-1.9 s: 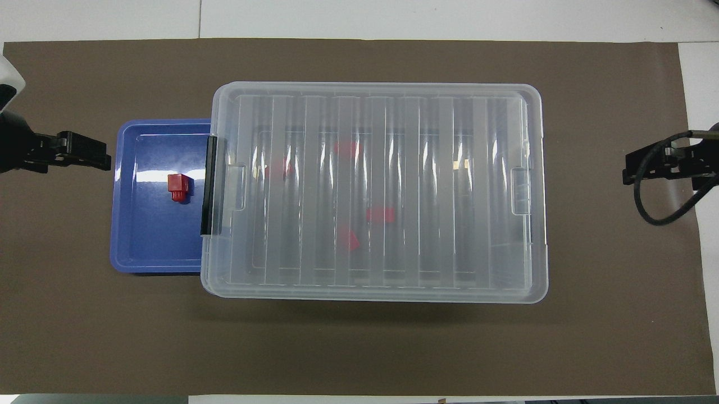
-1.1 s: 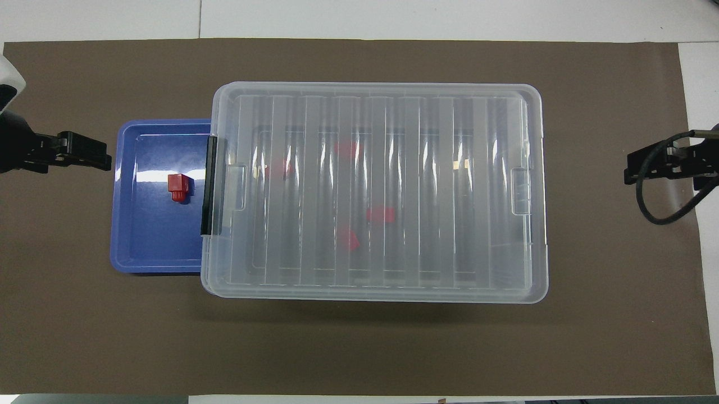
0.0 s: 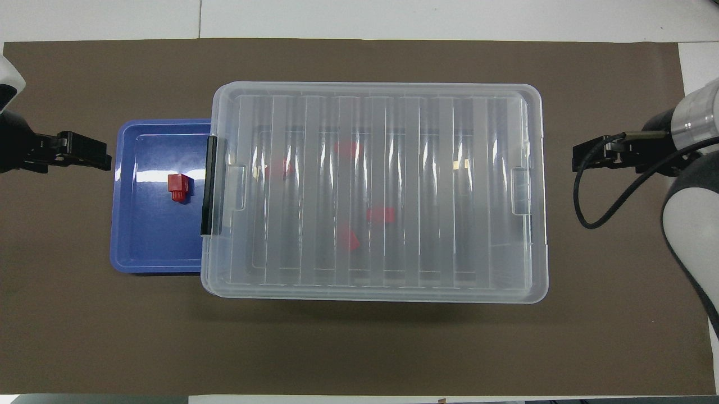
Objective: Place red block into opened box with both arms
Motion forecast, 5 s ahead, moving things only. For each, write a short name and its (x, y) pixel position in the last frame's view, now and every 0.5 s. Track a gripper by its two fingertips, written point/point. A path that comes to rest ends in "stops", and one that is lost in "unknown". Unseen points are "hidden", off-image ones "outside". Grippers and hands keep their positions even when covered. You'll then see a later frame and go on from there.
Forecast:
red block: (178, 186) (178, 186) (178, 186) (178, 186) (178, 186) (178, 186) (178, 186) (178, 187) (162, 185) (134, 173) (179, 175)
clear ribbed plastic lid: (379, 191) (379, 191) (379, 191) (379, 191) (384, 191) (393, 191) (408, 191) (424, 191) (446, 192) (458, 193) (467, 193)
robot's left gripper: (101, 160)/(40, 164) (101, 160)/(40, 164) (104, 160)/(43, 163) (108, 161)/(48, 163) (133, 157)/(79, 159) (162, 168)/(116, 171) (189, 172)/(150, 175) (187, 178)/(166, 179) (173, 177)/(159, 178) (133, 161)/(116, 162) (190, 163)/(172, 164)
robot's right gripper: (619, 163)/(564, 162) (575, 161)/(525, 159) (568, 178)/(521, 176) (570, 189)/(523, 190) (587, 190)/(540, 191) (592, 188)/(546, 190) (607, 188)/(561, 190) (629, 187)/(583, 190) (648, 188)/(602, 191) (661, 187)/(615, 192) (673, 187)/(627, 192)

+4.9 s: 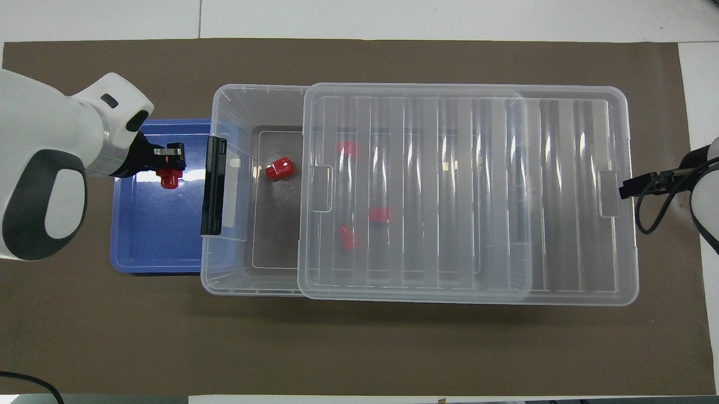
red block: (170, 172) (228, 193) (278, 212) (289, 220) (290, 227) stops
clear ribbed plastic lid: (466, 193) (474, 194) (481, 194) stops
robot's left gripper: (176, 161)/(158, 162) (254, 181)/(236, 183) (285, 199)/(269, 200) (295, 209)/(279, 210) (295, 215)/(281, 216) (296, 215)/(281, 216) (302, 211)/(268, 214) (290, 207)/(261, 211) (270, 204)/(242, 208) (200, 183)/(145, 190) (124, 157)/(63, 164)
robot's right gripper: (669, 187)/(624, 191) (682, 188)/(636, 194) (686, 188)/(640, 194) (700, 176)/(651, 183) outside/(684, 173) outside/(710, 177) outside outside outside outside (670, 176)/(670, 176)

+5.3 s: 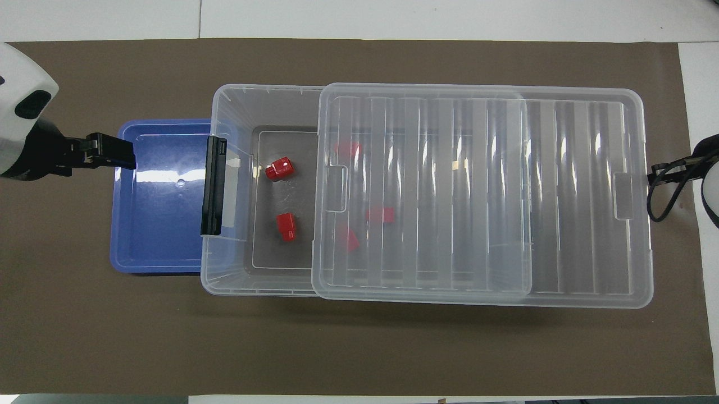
clear ribbed plastic lid: (481, 194) (474, 194) (448, 193) (433, 193) (428, 193) (411, 192) (403, 192) (397, 192) (388, 192) (382, 192) (381, 192)
robot's left gripper: (126, 159)/(65, 166) (105, 158)/(44, 163) (88, 165)/(24, 170) (95, 176)/(30, 179) (89, 180)/(24, 184) (87, 182)/(22, 187) (77, 184)/(10, 189) (71, 186)/(2, 191) stops
robot's right gripper: (654, 178)/(654, 178) (630, 178)/(630, 178) (617, 177)/(616, 177) (598, 178)/(597, 178) (583, 177)/(582, 177) (574, 177)/(574, 177) (564, 178)/(563, 178) (560, 178)/(560, 178) (550, 178)/(549, 178) (547, 178)/(546, 178) (556, 179)/(556, 179)

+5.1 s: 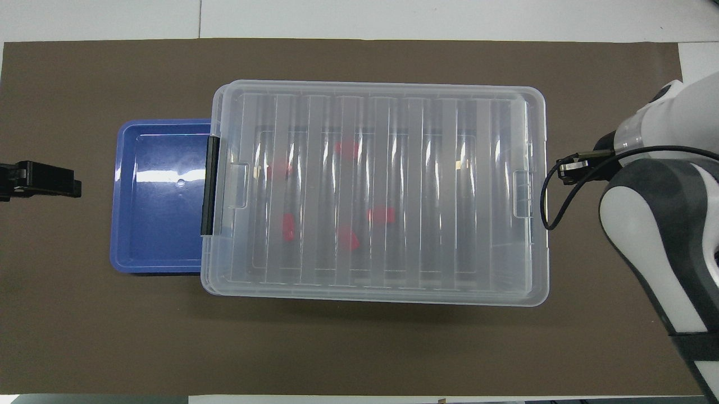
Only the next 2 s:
robot's right gripper: (569, 178)/(569, 178) (634, 184)/(614, 184) (685, 182)/(625, 181) stops

